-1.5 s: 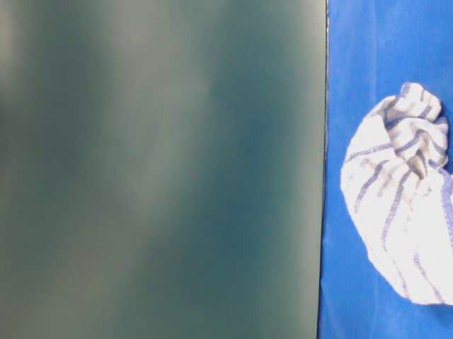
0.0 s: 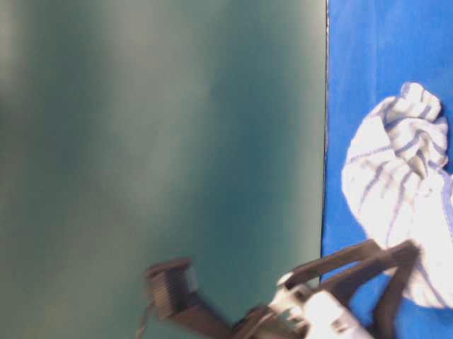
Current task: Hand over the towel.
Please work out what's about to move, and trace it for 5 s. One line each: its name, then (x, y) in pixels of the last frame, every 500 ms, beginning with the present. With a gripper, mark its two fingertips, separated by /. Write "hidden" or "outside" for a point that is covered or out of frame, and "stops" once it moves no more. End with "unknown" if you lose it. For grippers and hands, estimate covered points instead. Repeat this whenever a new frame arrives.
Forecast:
white towel with blue stripes: (406, 198) (414, 195) (308, 196) (197, 200) (130, 203) (129, 203) (130, 231) (137, 239) (131, 201) (125, 162) (140, 133)
left gripper: (416, 246)/(379, 244) (438, 244)/(419, 242) (300, 242)/(290, 239) (167, 244)/(158, 242) (101, 249)/(93, 249) (101, 249)/(93, 249) (100, 250)/(92, 249) (94, 261)/(87, 258) (86, 282)/(77, 279) (77, 303)/(68, 299) (70, 320)/(60, 317)
right gripper: outside outside outside outside outside (122, 52)/(136, 64) (141, 215)/(154, 189) (142, 247)/(158, 208) (134, 199)/(148, 167) (126, 150)/(138, 126) (141, 113)/(150, 96)

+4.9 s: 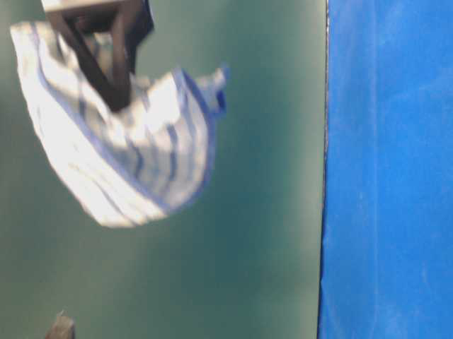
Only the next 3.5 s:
white towel with blue stripes: (120, 131) (227, 143) (334, 155) (400, 164) (402, 166) stops
left gripper: (70, 319)/(60, 316) (68, 325)/(58, 321) (66, 331)/(56, 325) (65, 335)/(55, 328) (66, 334)/(56, 328) (66, 334)/(56, 328) (74, 332)/(64, 325) outside
right gripper: (119, 111)/(130, 93) (236, 122)/(238, 110) (352, 133)/(346, 127) (423, 139)/(412, 139) (428, 140)/(416, 141) (261, 131)/(263, 125) (119, 94)/(134, 94) outside

